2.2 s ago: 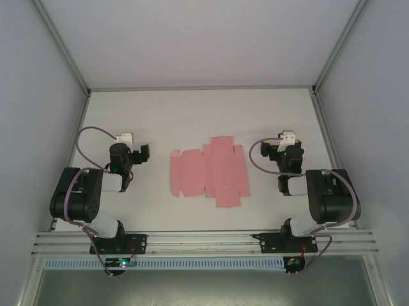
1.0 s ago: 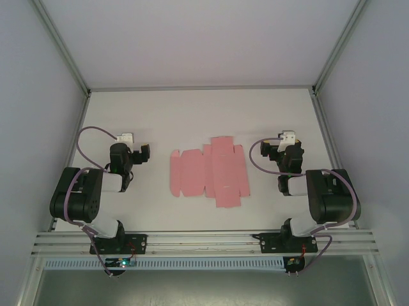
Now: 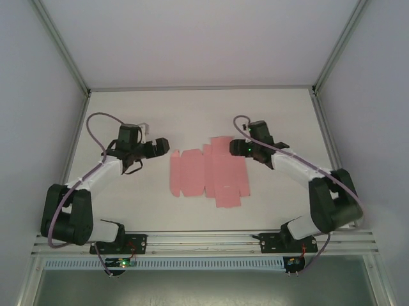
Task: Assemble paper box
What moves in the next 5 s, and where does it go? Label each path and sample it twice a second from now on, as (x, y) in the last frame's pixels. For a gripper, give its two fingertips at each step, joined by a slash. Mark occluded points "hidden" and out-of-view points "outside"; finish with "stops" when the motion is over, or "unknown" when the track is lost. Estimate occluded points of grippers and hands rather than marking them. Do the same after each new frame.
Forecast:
pink paper box: (210, 171) (210, 171) (209, 171) (209, 169) (210, 168) (212, 160) (216, 146) (216, 144) (217, 143) (214, 135) (209, 137)
robot's left gripper: (147, 148)/(166, 143) (163, 166)/(180, 161) (169, 174)/(185, 168) (175, 167)/(186, 161) (185, 163)/(189, 161) (192, 153)/(192, 153) (197, 142)/(198, 142) (195, 142)/(195, 142) (190, 138)/(190, 138) (166, 133)/(184, 138) (131, 138)/(155, 137)
robot's right gripper: (233, 145)/(248, 144) (229, 156)/(240, 157) (230, 155)/(239, 156) (230, 155)/(239, 156) (229, 154)/(239, 156) (235, 148)/(251, 149) (248, 152)/(261, 149) (246, 159)/(253, 149) (246, 163)/(248, 160) (242, 150)/(242, 149) (241, 143)/(241, 143)

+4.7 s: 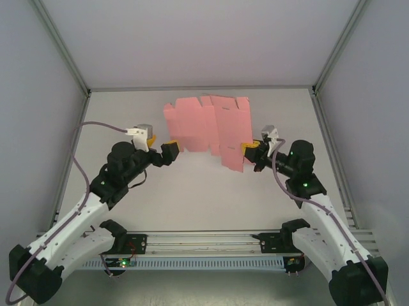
pink paper box: (212, 129) (207, 142) (214, 173) (211, 172) (208, 172) (208, 171) (208, 172) (207, 172) (210, 173) stops
robot's left gripper: (155, 135)/(176, 139) (127, 137)/(151, 134) (127, 140)/(151, 135) (140, 144)/(163, 141) (148, 138)/(170, 134) (166, 137)/(185, 138) (173, 136)/(191, 141) (182, 136)/(191, 144) (189, 144)/(189, 144) (190, 147)/(190, 147) (187, 143)/(193, 150)
robot's right gripper: (241, 144)/(242, 144) (241, 145)/(241, 144) (242, 159)/(242, 159) (227, 148)/(227, 147) (222, 148)/(221, 147) (220, 146)/(220, 146) (219, 144)/(219, 142) (219, 148)/(219, 148) (220, 150)/(220, 146) (218, 147)/(218, 140) (217, 145)/(217, 145)

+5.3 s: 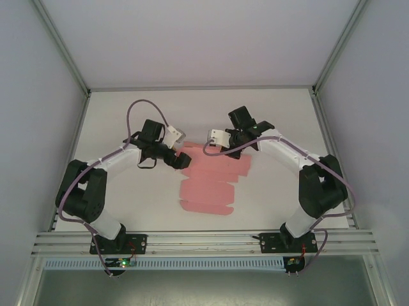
robot's left gripper: (176, 149)/(191, 159) (162, 146)/(181, 148) (157, 142)/(177, 141) (163, 137)/(182, 137) (176, 144)/(193, 149) (171, 143)/(191, 147) (154, 151)/(175, 151) (158, 161)/(179, 162) (173, 153)/(192, 155) (167, 151)/(188, 153) (154, 158)/(176, 160)

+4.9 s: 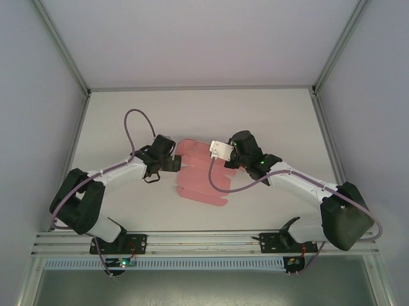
robot's left gripper: (154, 157)/(176, 159) (166, 156)/(187, 159) (170, 158)/(190, 160) (157, 144)/(179, 144) (151, 142)/(170, 138) (179, 146)/(188, 149) (187, 153)/(192, 156) (190, 157)/(195, 160) (191, 153)/(196, 156) (190, 147)/(194, 149) (191, 147)/(192, 147)
robot's right gripper: (222, 147)/(222, 147) (221, 149)/(221, 149) (221, 150)/(221, 150) (222, 149)/(222, 149) (220, 146)/(220, 146) (220, 148)/(220, 148) (221, 152)/(221, 152) (219, 155)/(219, 154) (217, 156)/(217, 156) (215, 156)/(215, 156) (213, 156)/(213, 156)

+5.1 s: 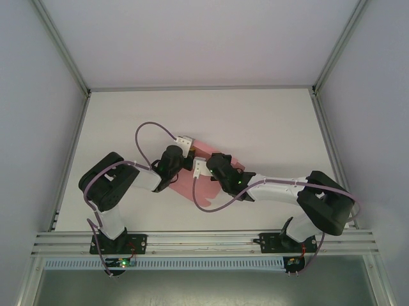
pink paper box: (204, 172) (202, 172) (194, 170) (194, 165) (194, 165) (194, 166) (196, 166) (197, 164) (197, 163) (196, 161) (195, 159)
robot's left gripper: (190, 147)/(192, 147) (189, 147)/(190, 147) (180, 148)/(181, 149) (177, 140)/(178, 141) (174, 143)/(175, 143) (177, 143)/(178, 144) (178, 142)/(179, 142) (179, 142)/(180, 143) (177, 141)/(178, 141) (171, 138)/(172, 138) (172, 138)/(173, 138)
robot's right gripper: (213, 156)/(213, 156) (213, 156)/(213, 155) (210, 165)/(215, 147) (221, 137)/(243, 118) (220, 144)/(239, 128) (213, 153)/(228, 136) (222, 148)/(240, 129) (217, 146)/(234, 130) (209, 134)/(229, 122) (225, 145)/(246, 133) (226, 155)/(247, 143)

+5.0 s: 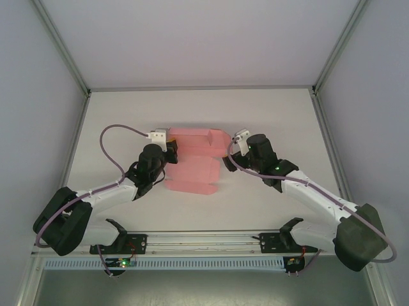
pink paper box: (195, 159) (196, 160) (197, 162) (198, 162) (199, 161) (198, 162) (196, 163) (194, 163) (200, 157) (204, 154) (205, 152)
robot's right gripper: (226, 155)/(247, 143) (220, 147)/(240, 135) (211, 150)/(230, 136) (221, 142)/(243, 131) (259, 136)/(283, 133) (236, 145)/(254, 138) (216, 153)/(225, 144) (208, 153)/(216, 144) (217, 135)/(217, 135) (223, 128)/(224, 128) (225, 129)/(225, 129)

